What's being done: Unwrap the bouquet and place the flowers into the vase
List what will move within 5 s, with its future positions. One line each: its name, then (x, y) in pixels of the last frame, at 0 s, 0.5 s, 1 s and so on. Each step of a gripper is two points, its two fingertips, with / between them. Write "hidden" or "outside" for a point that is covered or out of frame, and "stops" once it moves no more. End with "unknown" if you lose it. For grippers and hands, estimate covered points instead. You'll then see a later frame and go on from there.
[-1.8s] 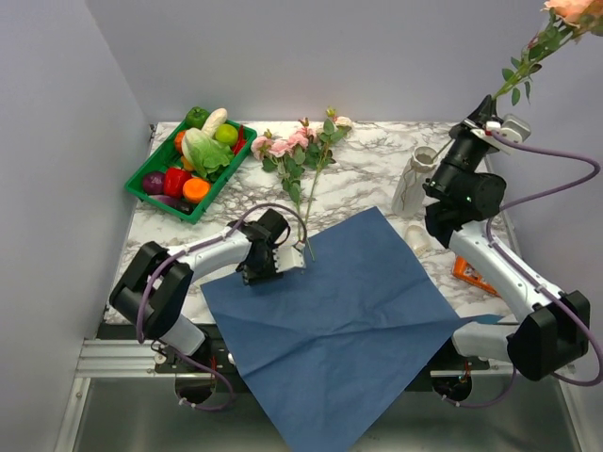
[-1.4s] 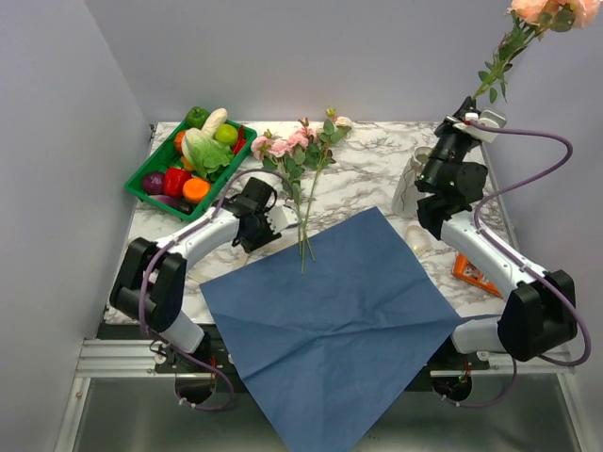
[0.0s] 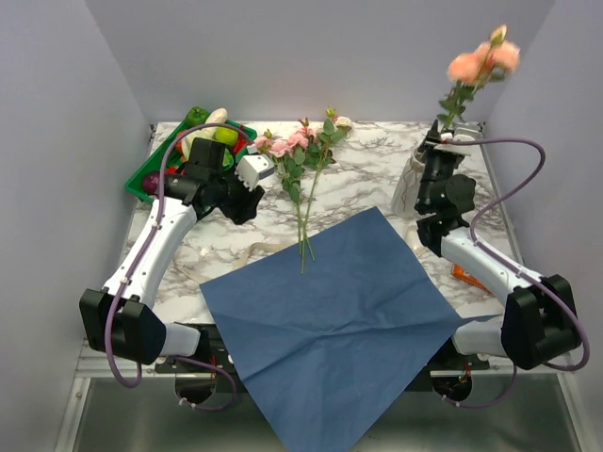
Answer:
blue wrapping paper: (330, 325) (332, 325) (332, 325) (330, 318) (330, 315) (330, 311) (330, 306) (332, 295) stops
peach rose stem: (469, 85) (441, 137) (445, 143) stops
white rose stem: (320, 168) (320, 168) (320, 168) (320, 168) (320, 168) (320, 168) (320, 168) (320, 169) (319, 169) (333, 128) (369, 124)
robot's left gripper: (245, 203)/(256, 215) (243, 198)/(254, 211) (241, 193)/(256, 207) (239, 193)/(254, 207) (240, 196)/(254, 210) (297, 256)/(299, 277) (290, 256)/(292, 276) (273, 246)/(276, 269) (274, 245)/(277, 269) (296, 287)/(292, 311) (303, 319)/(289, 342)
robot's right gripper: (436, 118)/(456, 122) (405, 141)/(440, 143) (342, 197)/(369, 193) (303, 190)/(327, 186) (310, 207)/(327, 205) (309, 205)/(325, 205) (303, 197)/(318, 197) (313, 206)/(318, 206) (320, 213)/(320, 213) (342, 174)/(342, 174) (381, 109)/(381, 109)

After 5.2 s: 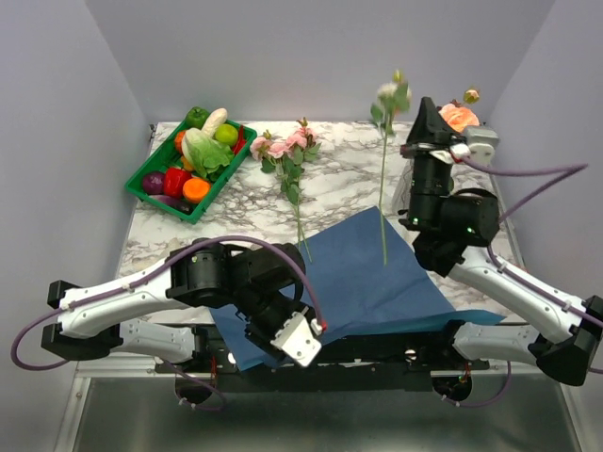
blue wrapping paper: (337, 292) (330, 311) (330, 321) (330, 325) (330, 325) (330, 325) (313, 315) (296, 305) stops
white rose stem: (387, 141) (378, 198) (379, 198) (379, 198) (379, 198) (379, 198) (376, 195) (373, 192) stops
robot's left gripper: (300, 332)/(284, 352) (302, 291)/(295, 307) (294, 293)/(285, 309) (250, 260)/(249, 275) (228, 271)/(232, 284) (224, 278)/(227, 288) (223, 278)/(223, 278) (204, 241)/(204, 241) (199, 222)/(207, 233) (213, 222)/(222, 243) (223, 239)/(229, 260)
robot's right gripper: (425, 95)/(425, 95) (379, 119)/(386, 117) (343, 218)/(370, 214) (358, 243)/(380, 244) (352, 239)/(372, 241) (349, 235)/(368, 236) (350, 236)/(368, 237) (347, 244)/(374, 246) (357, 259)/(384, 264) (354, 262)/(383, 263) (352, 225)/(370, 230)

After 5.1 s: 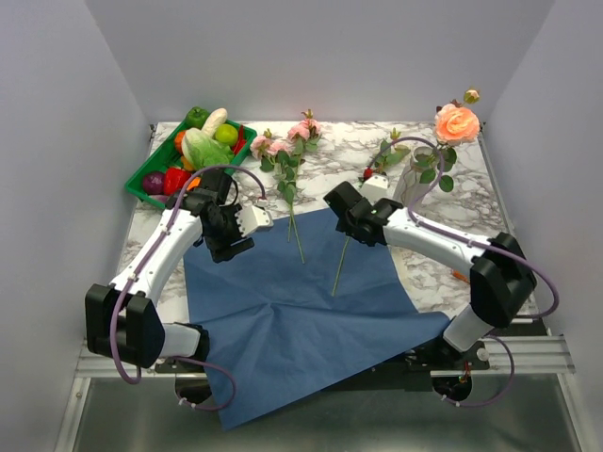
white rose stem: (372, 191) (372, 191) (372, 191) (367, 190) (345, 193) (349, 202) (349, 202) (347, 200) (340, 188) (350, 161) (428, 68)
robot's right gripper: (348, 224)/(365, 229) (344, 217)/(354, 221) (345, 225)/(355, 229) (348, 227)/(348, 227) (340, 231)/(340, 231) (330, 245)/(350, 247) (332, 210)/(349, 213) (340, 220)/(348, 221) (339, 218)/(339, 218) (334, 193)/(334, 193) (404, 84)/(404, 85)

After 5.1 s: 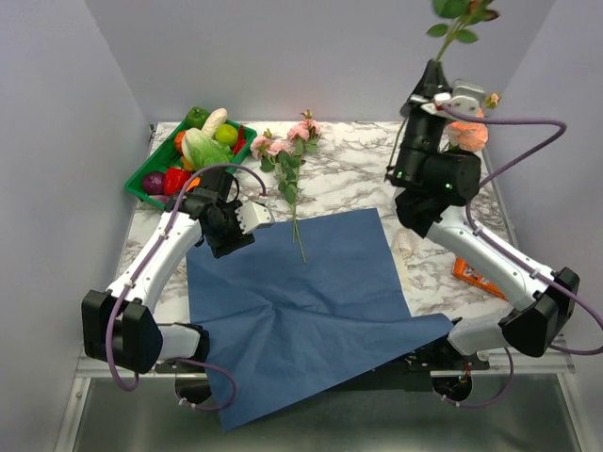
white rose stem: (445, 49) (450, 33) (454, 38) (443, 60) (424, 71) (399, 75) (385, 83) stops
robot's left gripper: (223, 233)/(230, 253) (224, 232)/(231, 252) (223, 231)/(230, 250) (221, 230)/(228, 249) (218, 230)/(226, 249) (214, 219)/(226, 241) (201, 206)/(222, 230) (202, 209)/(222, 233) stops
robot's right gripper: (433, 59)/(433, 59) (444, 39)/(445, 39) (450, 46)/(450, 46) (428, 77)/(435, 79) (407, 96)/(446, 107) (303, 155)/(336, 150) (288, 217)/(304, 213) (283, 201)/(292, 199) (286, 199)/(296, 197) (287, 198)/(293, 197) (289, 200)/(289, 200)

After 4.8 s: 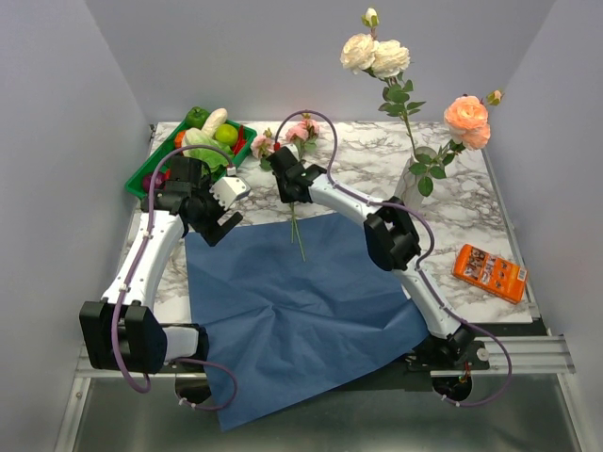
long pink rose stem: (282, 177) (289, 179) (306, 173) (327, 218) (324, 217) (328, 123) (412, 52) (473, 42) (465, 47) (438, 99) (431, 113)
robot's right gripper: (288, 198)/(288, 198) (294, 196)/(294, 196) (319, 202)/(319, 202) (327, 236)/(338, 234) (331, 237)/(331, 237) (327, 176)/(327, 176) (407, 90)/(407, 90) (456, 73)/(456, 73) (449, 81)/(449, 81) (425, 88)/(459, 94) (391, 91)/(433, 93)

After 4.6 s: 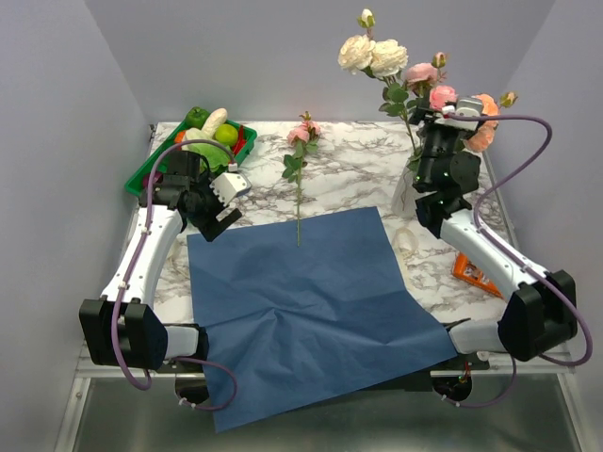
short pink rose stem: (300, 162) (300, 162) (300, 162) (299, 162) (296, 164) (292, 166) (316, 145) (371, 97) (426, 49) (445, 47) (448, 52)
robot's left gripper: (203, 205)/(221, 231) (203, 202)/(222, 228) (193, 195)/(215, 216) (194, 195)/(216, 215) (194, 187)/(217, 207) (194, 181)/(217, 201) (195, 188)/(218, 208) (195, 195)/(217, 217) stops
robot's right gripper: (429, 88)/(465, 94) (362, 99)/(405, 99) (274, 173)/(306, 164) (286, 191)/(309, 188) (286, 200)/(302, 198) (295, 203)/(299, 203) (300, 195)/(300, 195) (296, 130)/(296, 130) (410, 67)/(410, 67) (439, 85)/(439, 85) (428, 96)/(428, 96)

